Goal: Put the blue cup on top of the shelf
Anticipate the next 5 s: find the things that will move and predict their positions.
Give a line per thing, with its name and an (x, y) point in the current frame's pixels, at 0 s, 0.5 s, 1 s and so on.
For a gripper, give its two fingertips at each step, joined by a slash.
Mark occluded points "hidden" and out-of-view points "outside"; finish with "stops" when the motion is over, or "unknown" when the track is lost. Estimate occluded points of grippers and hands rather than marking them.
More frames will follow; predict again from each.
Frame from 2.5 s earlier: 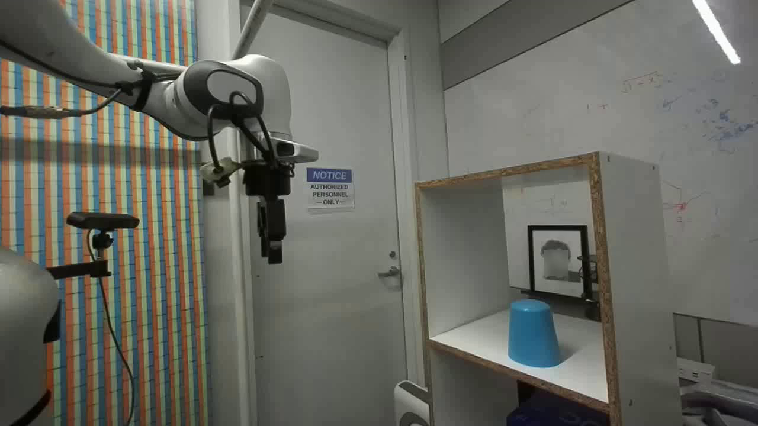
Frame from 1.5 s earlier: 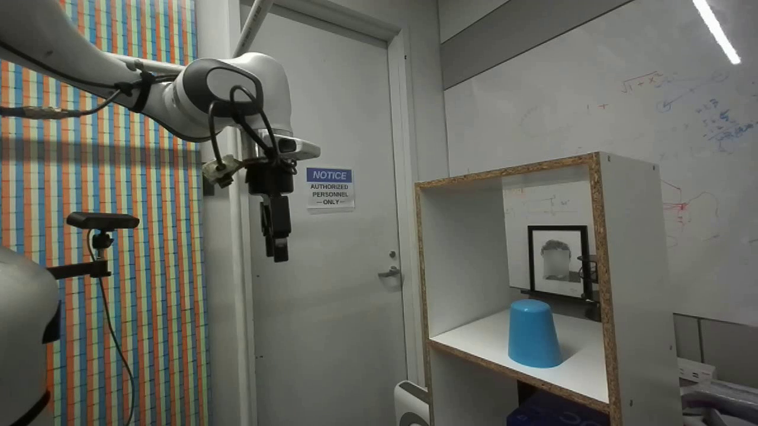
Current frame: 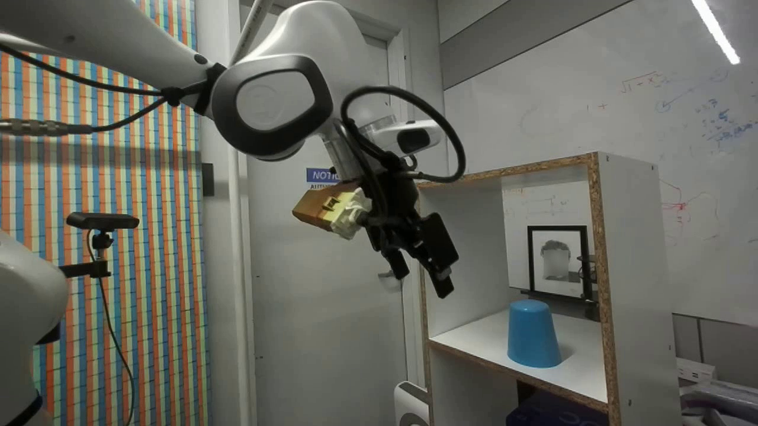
blue cup: (533, 334) (533, 334) (533, 334) (533, 334) (533, 334) (533, 334) (533, 334) (535, 334) (539, 335) (537, 335) (502, 333)
gripper: (447, 293)/(406, 278) (510, 301)/(460, 289) (537, 312)/(487, 300) (541, 313)/(490, 300) (517, 302)/(472, 290) (523, 320)/(476, 305) (549, 318)/(499, 304) (560, 316)/(510, 301) (563, 347)/(516, 328) (560, 346)/(519, 330) (523, 343)/(487, 329)

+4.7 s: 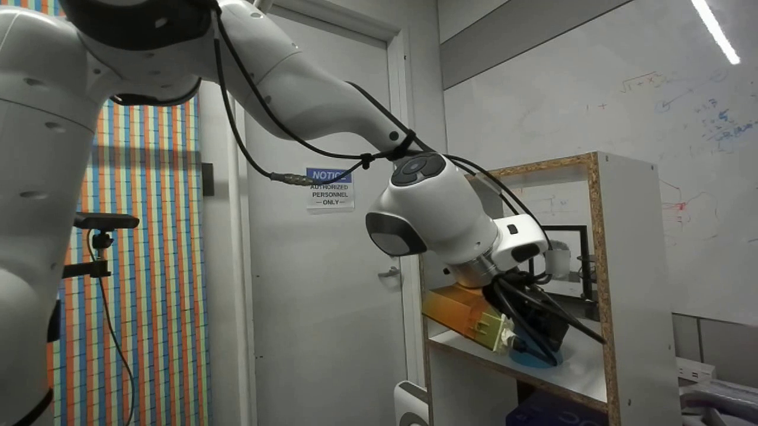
blue cup: (535, 335) (486, 334) (435, 349) (404, 307) (405, 254) (409, 200) (413, 146) (456, 125) (499, 104) (527, 120) (532, 141)
gripper: (554, 346)/(515, 330) (505, 343)/(472, 330) (450, 357)/(422, 344) (415, 314)/(391, 307) (409, 263)/(387, 258) (418, 197)/(396, 196) (424, 148)/(403, 149) (463, 107)/(440, 107) (518, 100)/(490, 97) (546, 117)/(517, 112) (552, 148)/(525, 142)

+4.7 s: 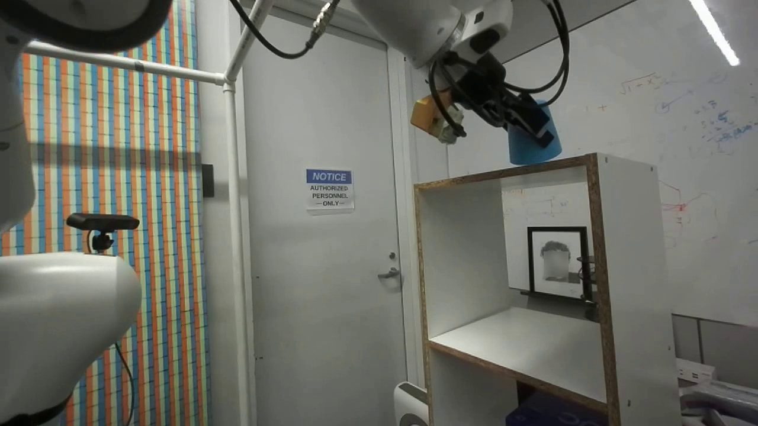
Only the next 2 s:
gripper: (550, 138)/(522, 131) (550, 148)/(520, 145) (528, 153)/(498, 152) (473, 140)/(447, 142) (423, 176)/(400, 177)

